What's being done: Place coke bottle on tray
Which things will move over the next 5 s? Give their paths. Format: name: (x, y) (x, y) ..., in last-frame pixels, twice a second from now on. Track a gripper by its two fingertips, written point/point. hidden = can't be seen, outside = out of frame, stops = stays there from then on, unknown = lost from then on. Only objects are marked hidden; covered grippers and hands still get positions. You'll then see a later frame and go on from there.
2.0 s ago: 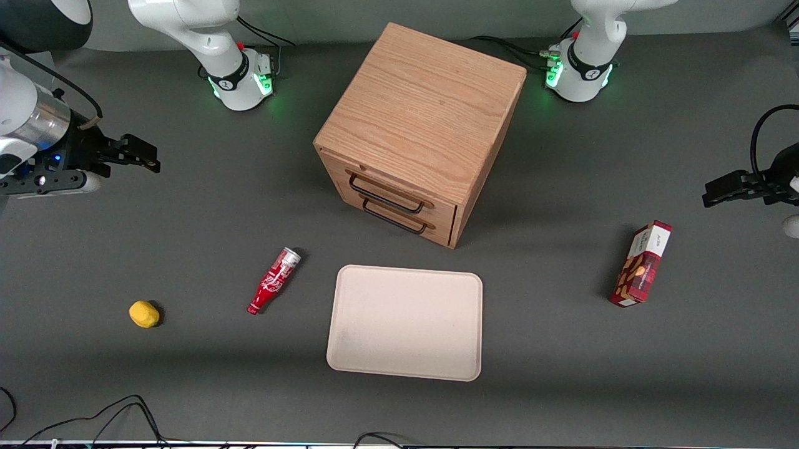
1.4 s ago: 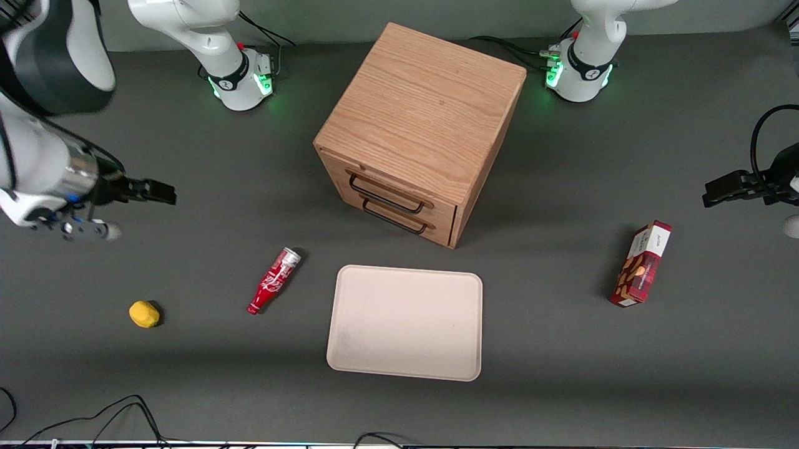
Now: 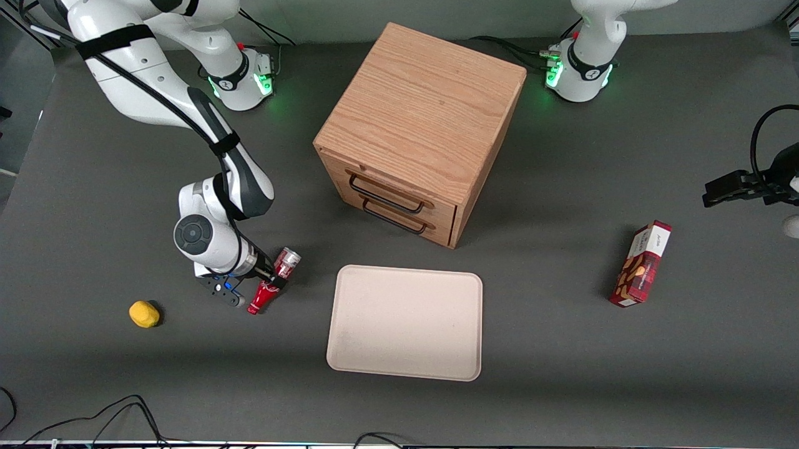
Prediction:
red coke bottle: (275, 279) (274, 279) (270, 278) (260, 278) (202, 234) (160, 190) (217, 221) (297, 279) (332, 305) (341, 311) (349, 317)
gripper: (256, 264)/(281, 282) (260, 268)/(283, 286) (264, 274)/(278, 285) (253, 273)/(268, 285) (191, 226)/(213, 238) (152, 186)/(179, 195) (207, 219)/(234, 221) (301, 284)/(324, 286) (333, 308)/(353, 310) (339, 314)/(359, 317) (340, 314)/(359, 317)

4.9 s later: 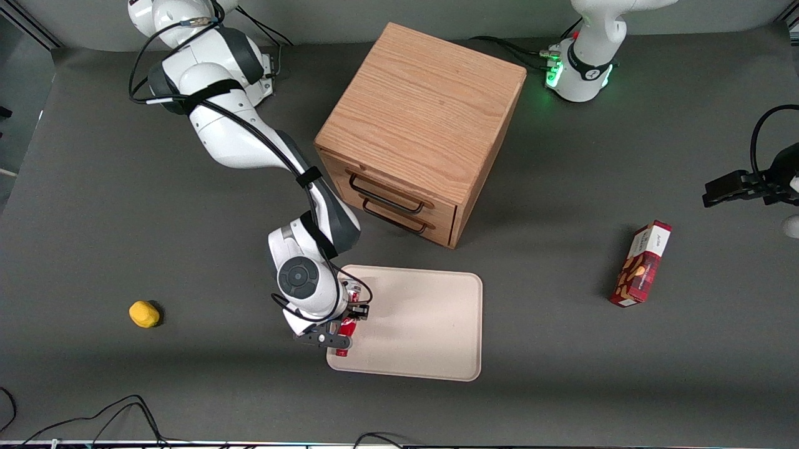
gripper: (339, 314)/(359, 317) (334, 312)/(367, 316) (333, 312)/(367, 317) (333, 312)/(367, 317) (333, 312)/(367, 317) (314, 305)/(350, 311) (216, 269)/(259, 277) (102, 191)/(150, 194) (107, 171)/(154, 175) (100, 159)/(146, 164) (97, 158)/(143, 162)

